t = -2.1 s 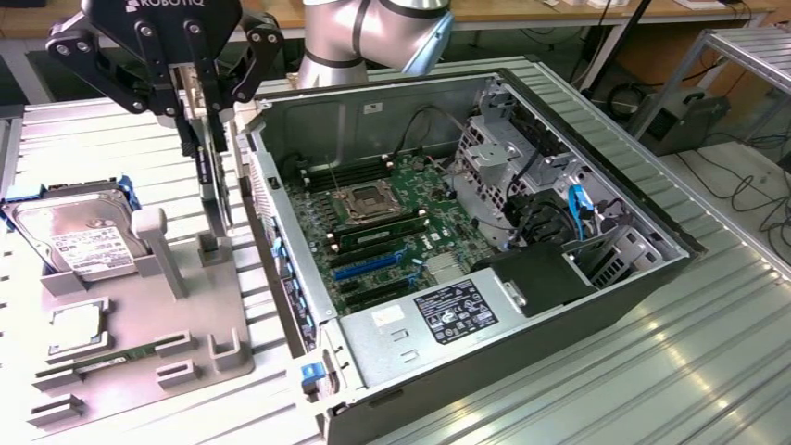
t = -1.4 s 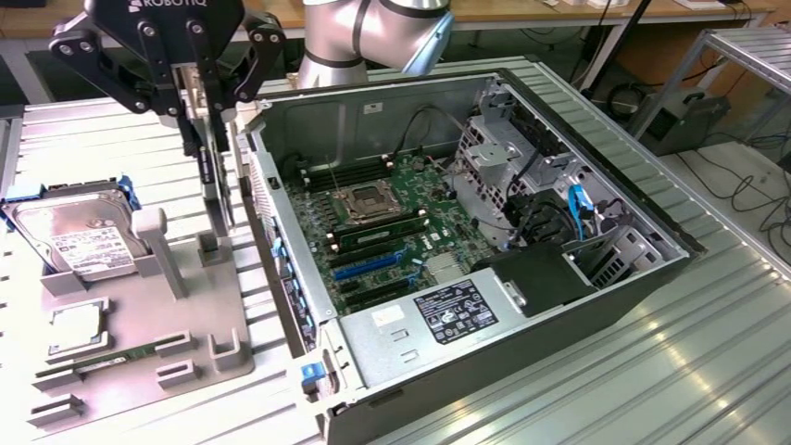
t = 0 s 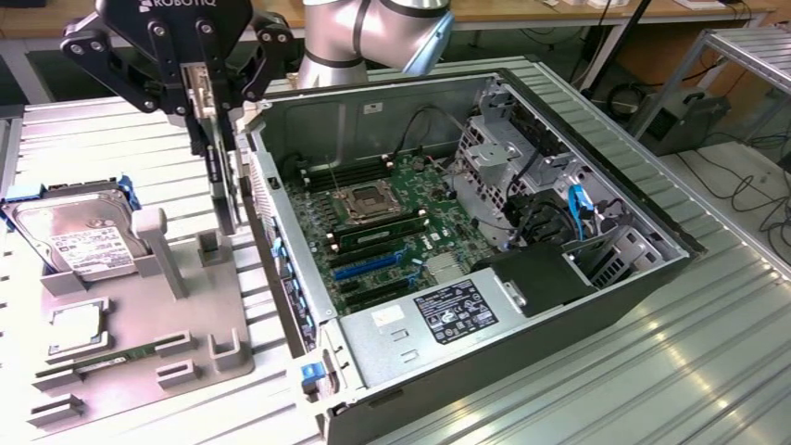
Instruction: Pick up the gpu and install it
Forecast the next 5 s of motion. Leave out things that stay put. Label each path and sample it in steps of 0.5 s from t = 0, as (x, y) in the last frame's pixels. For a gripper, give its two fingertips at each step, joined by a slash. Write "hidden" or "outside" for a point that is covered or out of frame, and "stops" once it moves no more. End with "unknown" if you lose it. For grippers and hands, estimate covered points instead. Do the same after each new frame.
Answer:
graphics card: (216, 161) (218, 161) (220, 161) (222, 161) (225, 162) (230, 162) (235, 163) (239, 163) (243, 163) stops
gripper: (226, 144)/(205, 147) (228, 144)/(207, 147) (230, 145)/(208, 147) (232, 146)/(211, 148) (234, 147)/(213, 150) (239, 147)/(218, 150) (243, 147)/(223, 150) (247, 147)/(226, 150) (250, 148)/(229, 151) stops

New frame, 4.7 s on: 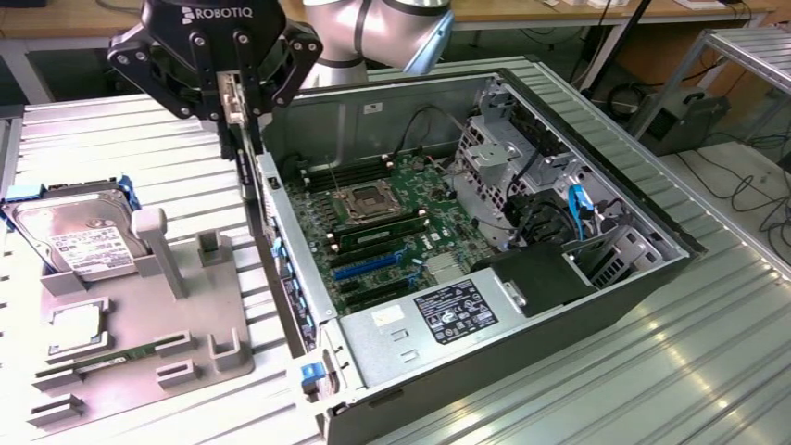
graphics card: (246, 164) (249, 165) (253, 166) (258, 167) (264, 168) (269, 169) (275, 170) (282, 171) (289, 173) (296, 175) (303, 177)
gripper: (254, 149)/(233, 152) (257, 149)/(237, 152) (260, 150)/(240, 153) (263, 150)/(244, 153) (267, 151)/(248, 154) (275, 152)/(255, 155) (283, 153)/(264, 156) (289, 154)/(270, 157) (294, 155)/(276, 158) (300, 158)/(282, 161) (306, 159)/(288, 162)

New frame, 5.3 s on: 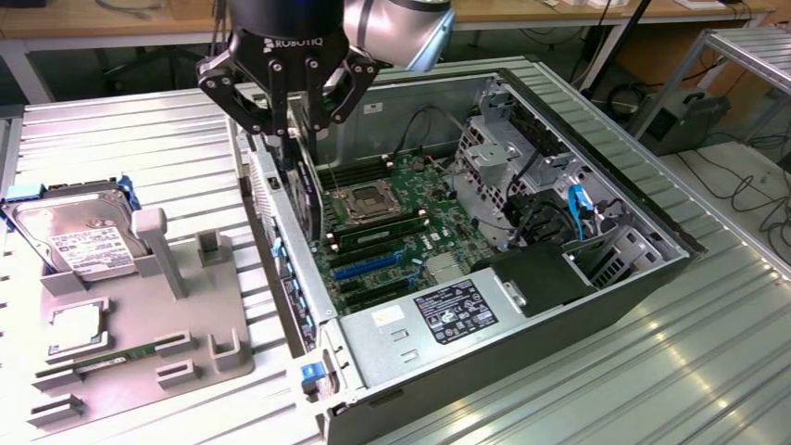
graphics card: (307, 178) (312, 180) (317, 182) (322, 184) (325, 186) (329, 187) (332, 189) (335, 190) (337, 191) stops
gripper: (309, 160)/(291, 163) (315, 162)/(297, 165) (319, 164)/(302, 167) (322, 165)/(305, 168) (325, 167)/(309, 170) (328, 168)/(311, 171) (330, 170)/(314, 173) (334, 171)/(317, 174) (336, 172)/(320, 175) stops

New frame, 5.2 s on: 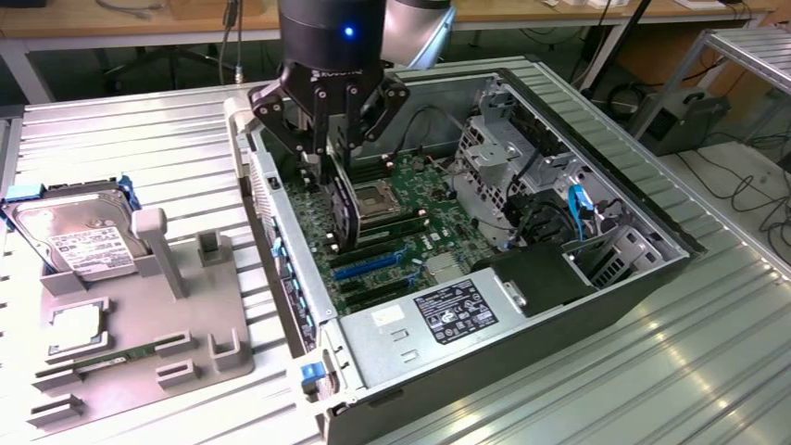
graphics card: (342, 194) (345, 195) (347, 196) (350, 197) (353, 198) (356, 199) (358, 200) (360, 201) (363, 202) stops
gripper: (341, 175)/(325, 178) (344, 176)/(329, 179) (347, 177)/(332, 180) (350, 178)/(334, 181) (353, 179)/(337, 182) (355, 179)/(340, 183) (357, 181)/(342, 184) (359, 182)/(344, 185) (361, 183)/(346, 186) stops

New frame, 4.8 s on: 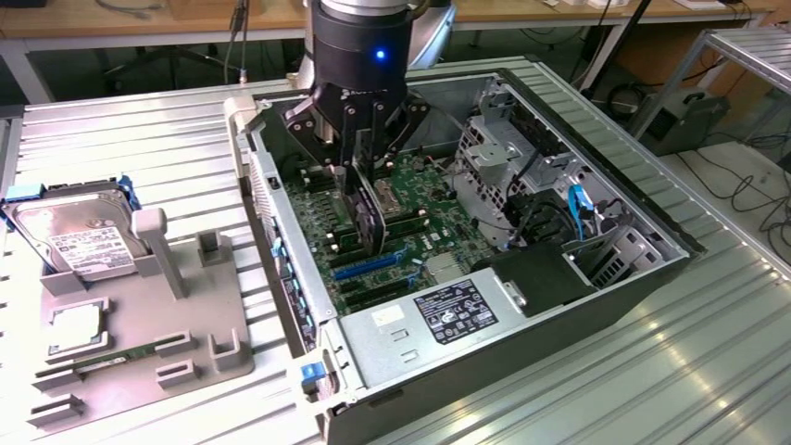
graphics card: (366, 204) (368, 205) (371, 205) (373, 206) (375, 206) (378, 206) (381, 205) (384, 205) (387, 204) stops
gripper: (364, 186)/(349, 189) (366, 187)/(351, 190) (367, 188)/(353, 191) (369, 188)/(355, 191) (372, 188)/(358, 191) (375, 187)/(361, 190) (379, 186)/(365, 189) (382, 185)/(369, 188) (385, 185)/(371, 188) stops

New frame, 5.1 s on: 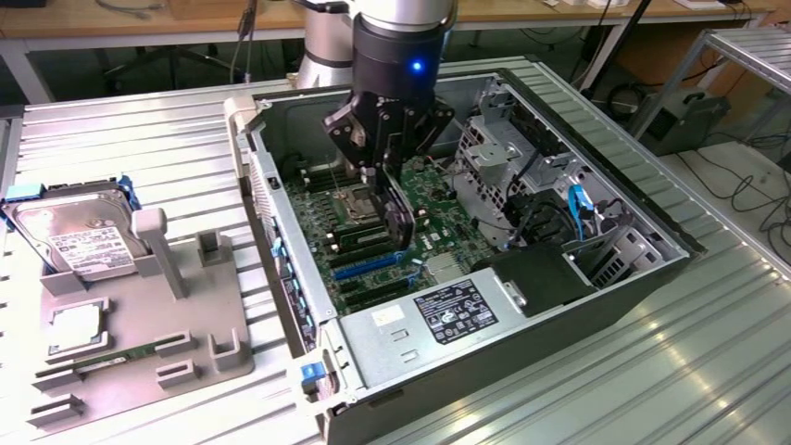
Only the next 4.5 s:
graphics card: (394, 204) (397, 203) (400, 203) (403, 202) (406, 201) (408, 200) stops
gripper: (391, 185)/(377, 188) (392, 185)/(379, 188) (396, 184)/(383, 187) (400, 184)/(387, 187) (404, 183)/(391, 186) (407, 182)/(394, 185) (407, 179)/(394, 182) stops

